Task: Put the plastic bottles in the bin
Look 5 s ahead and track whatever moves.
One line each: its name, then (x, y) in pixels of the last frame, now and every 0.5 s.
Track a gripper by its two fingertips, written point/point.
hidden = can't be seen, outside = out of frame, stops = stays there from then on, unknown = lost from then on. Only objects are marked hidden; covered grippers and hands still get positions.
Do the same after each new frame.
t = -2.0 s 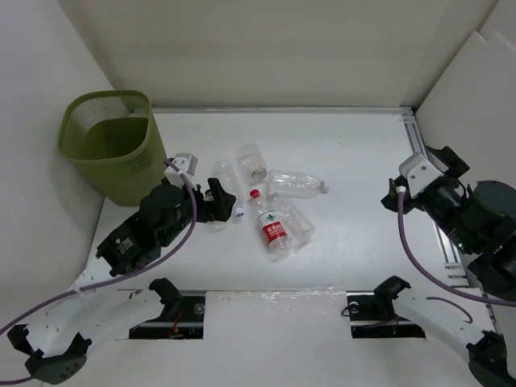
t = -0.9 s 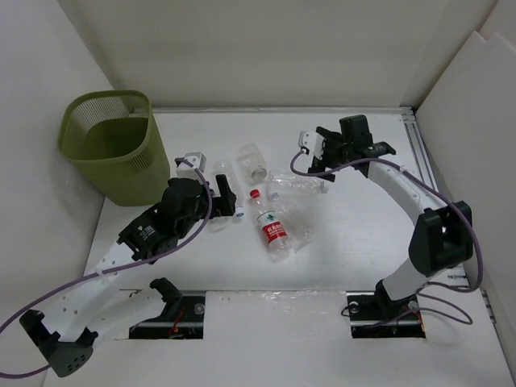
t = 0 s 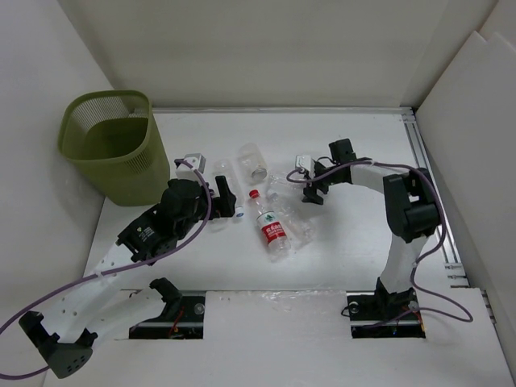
clear ribbed bottle with white cap: (294, 186) (316, 170) (299, 140) (289, 148) (256, 137) (176, 94) hidden hidden hidden hidden hidden
clear square bottle with white cap: (293, 218) (293, 218) (293, 218) (293, 218) (293, 218) (293, 218) (293, 218) (293, 218) (293, 218) (289, 213) (299, 190)
robot's left gripper: (205, 197)/(234, 196) (209, 197)/(238, 197) (268, 166)/(292, 168) (283, 145)/(304, 145) (286, 138)/(297, 138) (155, 76)/(168, 64) (82, 121)/(92, 107) (89, 128)/(110, 100) (135, 107)/(166, 90) (184, 147)/(212, 140) (192, 144)/(219, 140)
robot's right gripper: (303, 200)/(304, 178) (319, 184)/(323, 172) (308, 159)/(317, 144) (295, 175)/(303, 159) (289, 183)/(306, 151) (306, 184)/(325, 156) (303, 193)/(319, 163) (299, 196)/(313, 167) (297, 215)/(308, 189) (291, 227)/(303, 205) (298, 219)/(305, 209)

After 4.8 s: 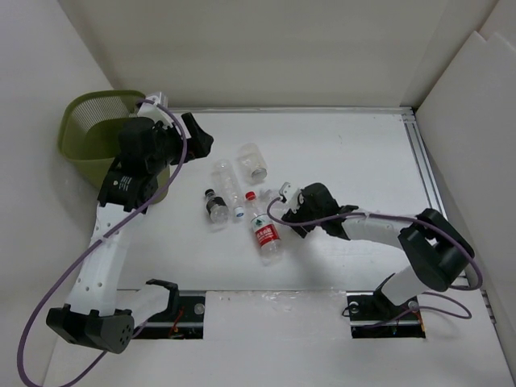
clear square bottle with white cap: (287, 211) (319, 153) (325, 138) (319, 137) (269, 106) (144, 85) hidden hidden hidden hidden hidden
bottle with red label and cap: (264, 227) (268, 225) (268, 225) (267, 224) (269, 224) (269, 225) (268, 225) (270, 224) (267, 221) (288, 186) (311, 137)
robot's left gripper: (183, 143)/(211, 137) (244, 137)/(271, 139) (294, 120)/(318, 123) (315, 131)/(335, 135) (311, 124)/(320, 125) (125, 62)/(136, 52) (91, 125)/(112, 98) (105, 115)/(134, 93) (127, 124)/(156, 107) (201, 127)/(228, 123) (298, 136)/(321, 142)
robot's right gripper: (293, 225)/(303, 210) (318, 183)/(330, 173) (325, 161)/(339, 148) (319, 162)/(332, 147) (312, 162)/(336, 134) (304, 177)/(322, 150) (294, 205)/(309, 178) (272, 233)/(291, 212) (267, 239)/(282, 226) (285, 218)/(302, 207) (307, 167)/(326, 153)

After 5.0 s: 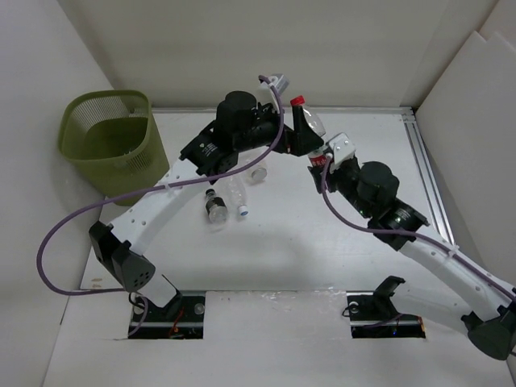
bottle with red label and cap: (312, 135) (285, 124) (168, 94) (110, 129) hidden hidden hidden hidden hidden hidden hidden
wide clear plastic jar: (252, 163) (252, 163) (252, 163) (252, 163) (252, 163) (252, 163) (255, 163) (269, 147) (291, 131) (292, 135) (292, 136)
robot's left gripper: (298, 134)/(322, 140) (315, 130)/(320, 131) (125, 76)/(133, 67) (73, 120)/(90, 91) (74, 119)/(93, 89) (88, 128)/(114, 104) (101, 134)/(128, 112) (164, 125)/(188, 116) (248, 130)/(267, 133) (280, 124)/(290, 135) (295, 133)/(301, 137)
robot's right gripper: (308, 166)/(327, 152) (296, 167)/(316, 147) (289, 180)/(310, 155) (278, 191)/(295, 166) (258, 165)/(276, 145) (246, 166)/(265, 152) (244, 169)/(260, 158) (270, 160)/(288, 148) (285, 140)/(304, 114) (281, 153)/(300, 124) (278, 154)/(298, 125)

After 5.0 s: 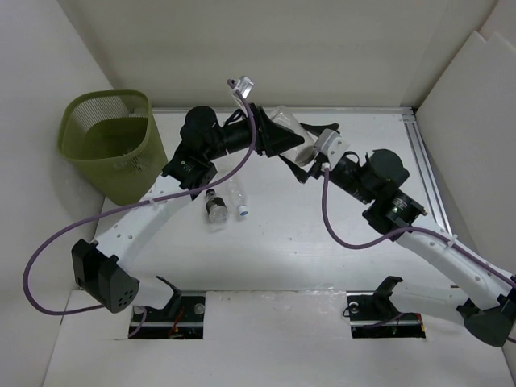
wide clear plastic jar: (292, 136) (170, 116) (79, 118) hidden hidden hidden hidden hidden hidden hidden hidden
slim clear bottle with blue-white cap: (233, 186) (233, 186) (233, 186) (233, 186) (238, 186) (264, 184) (281, 148) (275, 123) (216, 101) (144, 123) (120, 136)
robot's left gripper: (295, 133)/(301, 137) (200, 85)/(212, 78) (71, 120)/(78, 100) (84, 110)/(96, 84) (88, 114)/(105, 91) (122, 114)/(143, 96) (238, 127)/(258, 123) (280, 123)/(299, 125) (189, 67)/(201, 60) (52, 102)/(60, 87) (84, 112)/(103, 85)
robot's right gripper: (278, 154)/(298, 125) (280, 158)/(302, 127) (274, 179)/(289, 150) (245, 190)/(261, 166) (226, 190)/(245, 173) (242, 197)/(256, 186) (287, 135)/(304, 122) (271, 154)/(284, 133) (272, 171)/(289, 144) (249, 211)/(260, 183) (229, 214)/(243, 188)

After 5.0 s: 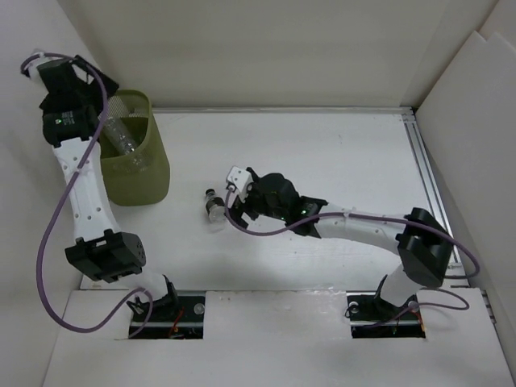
small bottle with black label and cap: (216, 207) (216, 207) hidden hidden hidden hidden (303, 164) (189, 88) (127, 112) hidden (111, 157)
robot's left gripper: (90, 108)/(110, 82) (107, 114)/(137, 93) (121, 123)/(151, 104) (126, 122)/(156, 105) (208, 137)/(233, 133) (297, 147)/(314, 158) (311, 143)/(316, 146) (196, 59)/(205, 54) (86, 100)/(97, 75) (86, 110)/(106, 84) (107, 179)/(144, 172)
robot's right gripper: (226, 213)/(240, 187) (205, 214)/(226, 197) (209, 224)/(229, 208) (213, 220)/(227, 210) (279, 179)/(294, 166) (294, 169)/(308, 148) (292, 172)/(308, 150) (298, 176)/(320, 148) (297, 187)/(316, 159) (339, 159)/(369, 130) (449, 186)/(503, 163)

